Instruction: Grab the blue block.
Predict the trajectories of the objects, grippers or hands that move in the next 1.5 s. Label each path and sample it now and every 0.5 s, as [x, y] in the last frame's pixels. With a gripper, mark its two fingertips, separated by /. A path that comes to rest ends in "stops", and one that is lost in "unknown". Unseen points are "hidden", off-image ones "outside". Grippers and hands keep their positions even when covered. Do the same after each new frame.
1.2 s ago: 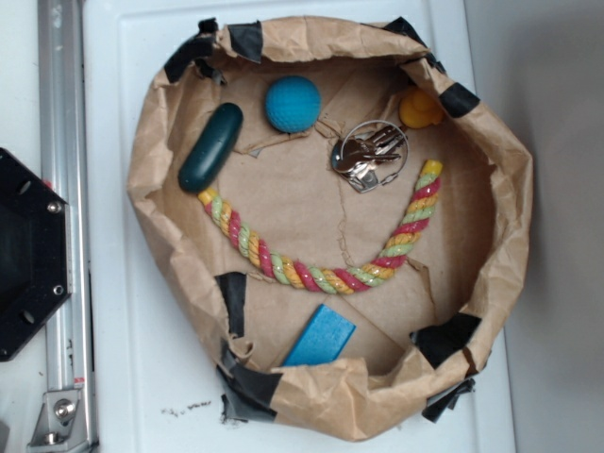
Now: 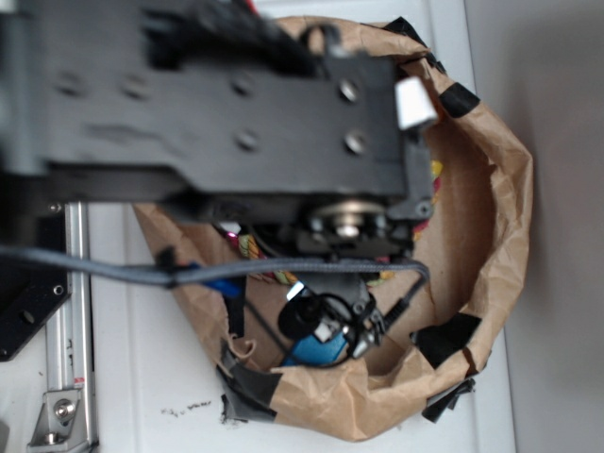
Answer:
robot's right gripper: [232, 231]/[304, 320] [263, 245]/[340, 303] [269, 336]/[337, 396] [286, 339]/[346, 390]

